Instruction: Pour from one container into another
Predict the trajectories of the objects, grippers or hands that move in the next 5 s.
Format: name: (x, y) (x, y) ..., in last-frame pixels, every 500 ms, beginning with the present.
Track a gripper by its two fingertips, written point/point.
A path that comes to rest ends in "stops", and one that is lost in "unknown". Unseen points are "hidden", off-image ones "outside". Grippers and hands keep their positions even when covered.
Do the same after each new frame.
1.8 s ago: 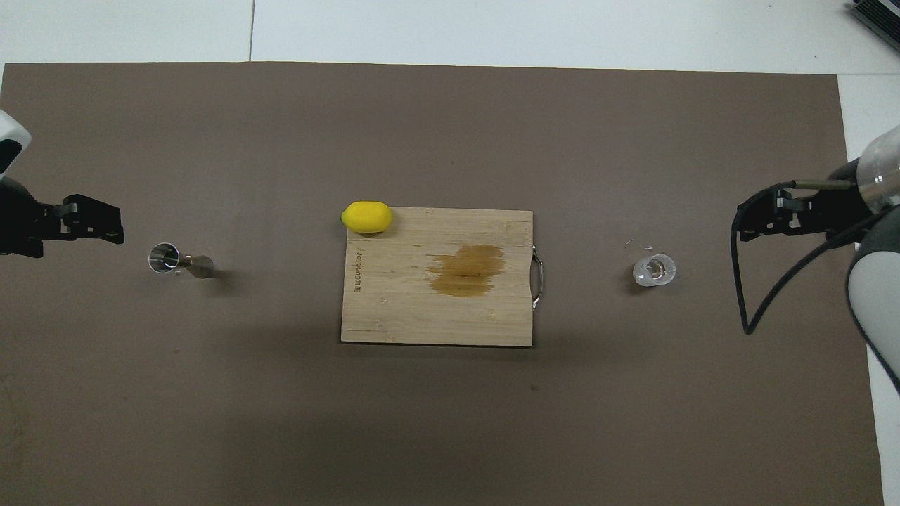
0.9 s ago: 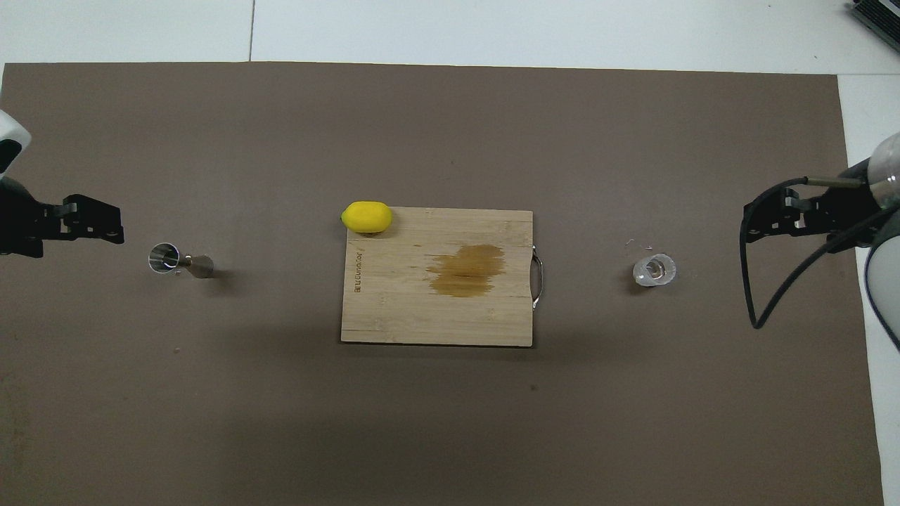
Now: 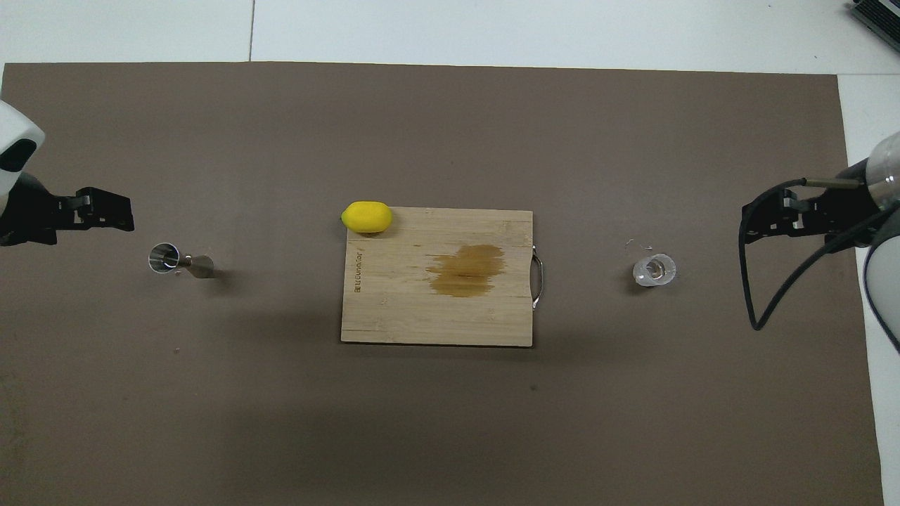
robot's left gripper: (126, 222)/(53, 235) (154, 230)/(89, 242) (157, 230)/(90, 241) (168, 234)/(100, 243) (138, 243)/(75, 238) (117, 253)/(68, 231) (118, 246)/(83, 219) (127, 246)/(103, 201) (149, 256)/(136, 213) (151, 260)/(144, 214) (149, 269)/(146, 221)

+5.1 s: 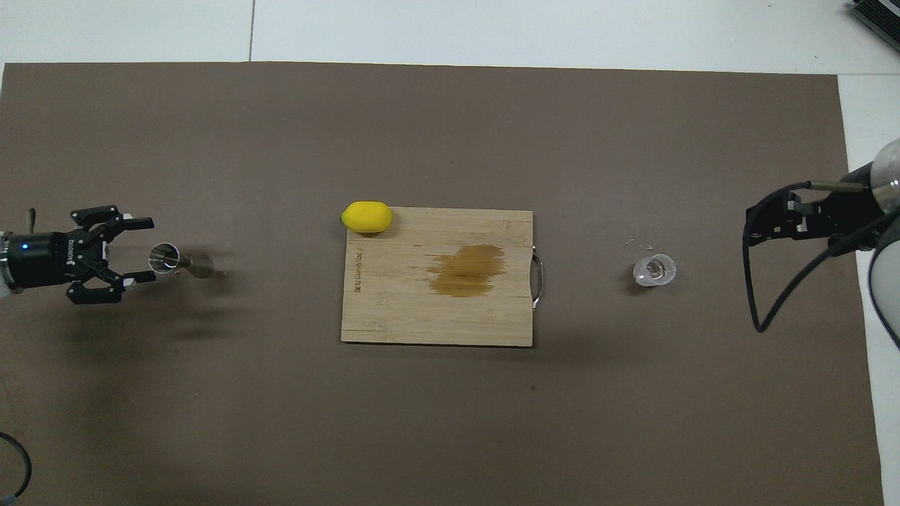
robot's left gripper: (153, 273)/(151, 224) (166, 285)/(168, 236) (167, 287)/(169, 238) (166, 291)/(169, 241) (166, 292)/(170, 242) (166, 291)/(167, 240) (168, 292)/(167, 240) (169, 290)/(168, 239) stops

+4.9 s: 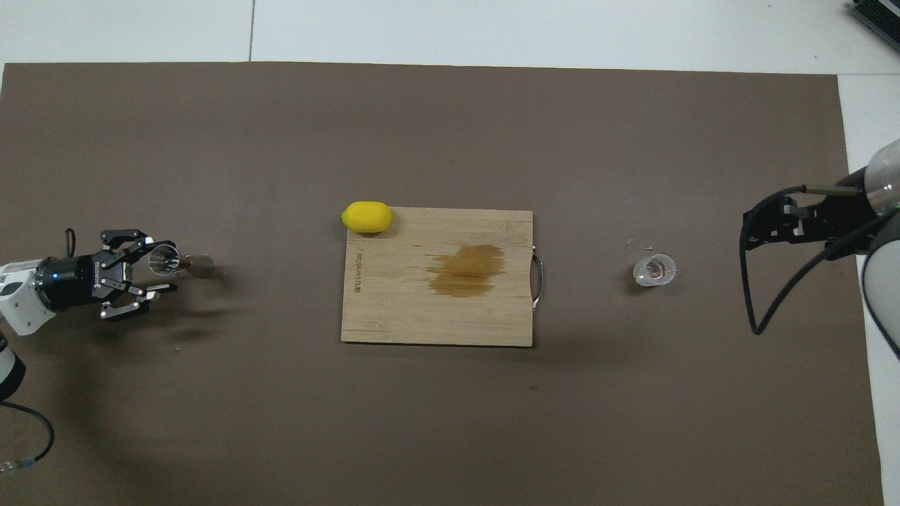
metal jigger: (180, 261) (180, 261) (180, 261) (180, 260) (180, 260) (182, 259) (194, 255) (228, 245) (273, 245) (317, 251) (363, 256)
robot's left gripper: (172, 285)/(171, 245) (171, 282)/(169, 243) (169, 275)/(166, 240) (169, 271)/(166, 241) (169, 269)/(166, 241) (171, 269)/(168, 240) (182, 265)/(179, 236) (219, 254)/(218, 225) (271, 257)/(273, 227) (323, 265)/(324, 235) (368, 269)/(367, 239)

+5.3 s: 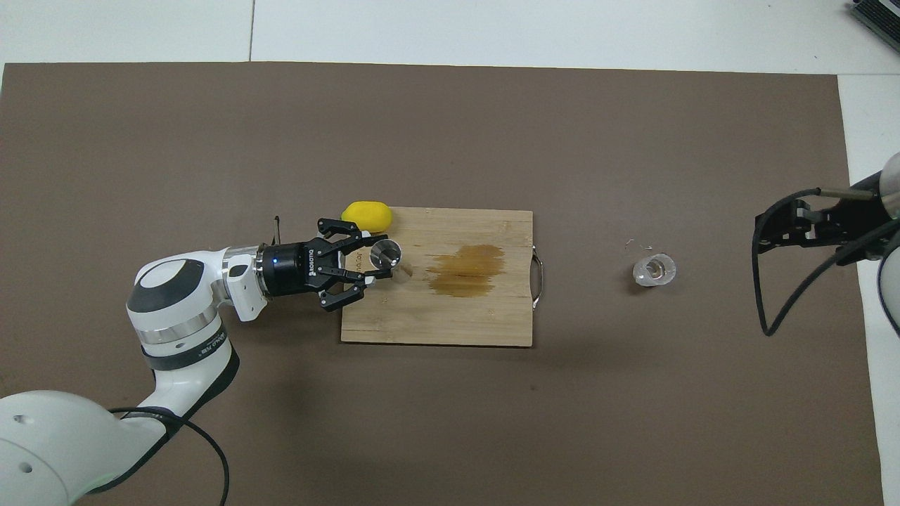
metal jigger: (388, 257) (442, 260) (462, 264) (471, 268) stops
robot's left gripper: (389, 268)/(387, 239) (446, 270)/(440, 241) (467, 273)/(458, 244) (480, 281)/(470, 253) (479, 285)/(467, 252) (466, 302)/(448, 252) (429, 298)/(411, 247) (372, 297)/(358, 241) (300, 306)/(298, 249) (223, 300)/(232, 246) (170, 289)/(190, 238)
robot's right gripper: (837, 257)/(759, 246) (837, 257)/(759, 246) (837, 257)/(759, 246) (837, 257)/(759, 246) (837, 257)/(759, 246) (837, 257)/(759, 246) (841, 258)/(763, 246) (827, 263)/(756, 232) (745, 277)/(710, 221) (703, 289)/(690, 234) (683, 293)/(676, 243)

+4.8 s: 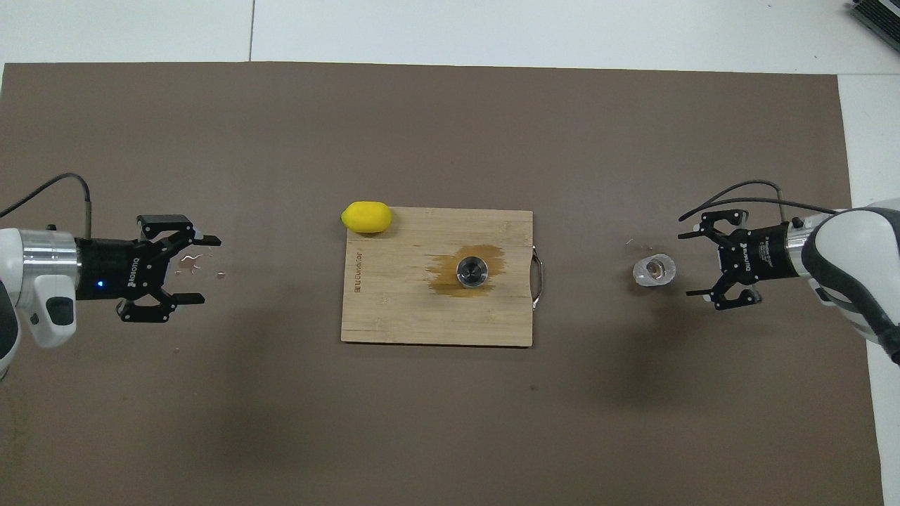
small clear glass: (654, 270) (654, 270) (654, 270) (654, 270) (638, 257) (600, 243) (549, 236) (509, 243) (491, 258) stops
robot's left gripper: (201, 294)/(215, 241) (158, 275)/(179, 224) (152, 260)/(171, 207) (137, 251)/(156, 194) (124, 242)/(140, 181) (124, 239)/(134, 168) (133, 245)/(130, 172) (144, 258)/(118, 193) (150, 266)/(105, 216) (134, 267)/(85, 218) (135, 269)/(82, 224)
robot's right gripper: (688, 290)/(680, 239) (676, 298)/(672, 249) (656, 296)/(652, 249) (640, 285)/(638, 250) (633, 273)/(633, 246) (583, 258)/(581, 230) (539, 254)/(536, 224) (510, 258)/(506, 229) (501, 274)/(493, 245) (508, 277)/(496, 250) (514, 274)/(499, 248)

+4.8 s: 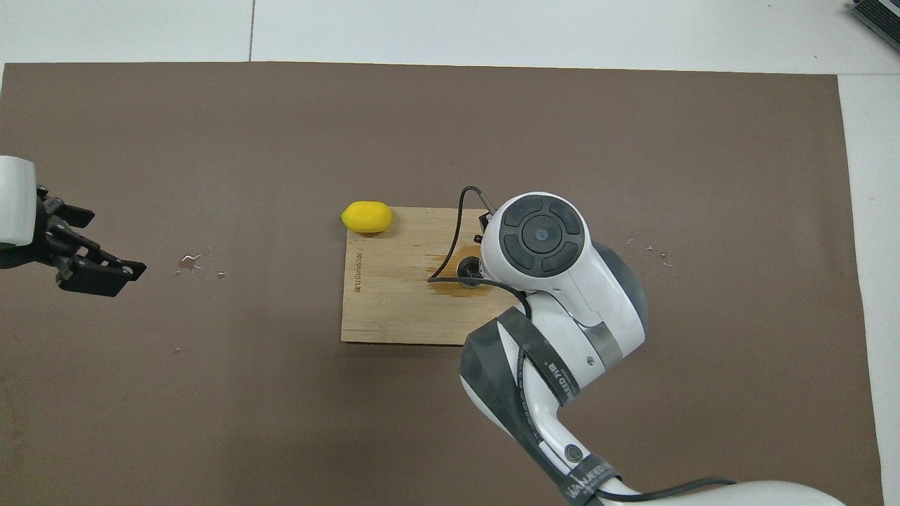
small clear glass: (487, 263) hidden hidden (490, 263) (508, 252) (579, 247) (629, 260) (647, 265) (658, 264) stops
robot's left gripper: (136, 268)/(86, 220) (116, 264)/(54, 231) (119, 261)/(50, 235) (110, 255)/(36, 237) (112, 244)/(37, 229) (123, 228)/(50, 214) (131, 213)/(60, 201) (131, 210)/(58, 206) (140, 209)/(68, 207) stops
robot's right gripper: (511, 275)/(497, 248) (512, 275)/(497, 249) (511, 276)/(497, 249) (505, 276)/(495, 247) (510, 271)/(503, 242) (568, 265)/(562, 237) (617, 276)/(611, 250) (632, 281)/(627, 256) (660, 284)/(654, 240) (705, 280)/(687, 231) (698, 272)/(655, 240)

